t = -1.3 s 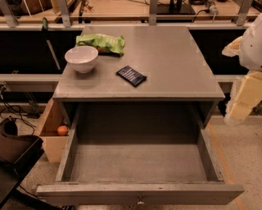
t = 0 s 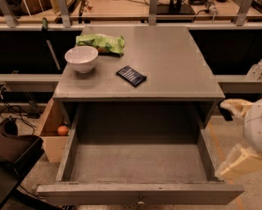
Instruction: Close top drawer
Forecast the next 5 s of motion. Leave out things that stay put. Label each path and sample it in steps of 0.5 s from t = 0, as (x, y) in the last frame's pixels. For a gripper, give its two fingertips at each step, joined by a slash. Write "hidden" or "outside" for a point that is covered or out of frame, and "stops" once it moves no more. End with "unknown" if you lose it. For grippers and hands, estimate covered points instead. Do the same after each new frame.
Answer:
gray wooden drawer: (140, 153) (140, 153) (140, 153) (140, 153) (140, 153) (139, 151) (139, 145) (139, 135) (139, 130) (138, 124) (138, 124)
white gripper with yellow fingers: (221, 105)/(216, 176) (199, 157)/(196, 187) outside outside outside (160, 204)/(160, 207) (155, 199)/(155, 205) (152, 187)/(151, 192) (146, 168)/(145, 173) (143, 161)/(142, 165) (143, 165)/(142, 170)

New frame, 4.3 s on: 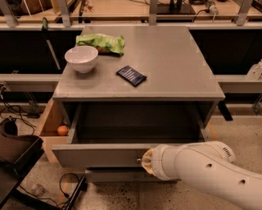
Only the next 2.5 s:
gray wooden drawer: (138, 124) (138, 124) (138, 122) (138, 119) (138, 116) (138, 106)
white gripper with yellow fingers: (142, 159)/(142, 164) (143, 164)/(142, 168) (143, 163)/(142, 168) (144, 160)/(143, 164) (145, 154)/(144, 157) (147, 146)/(146, 150)

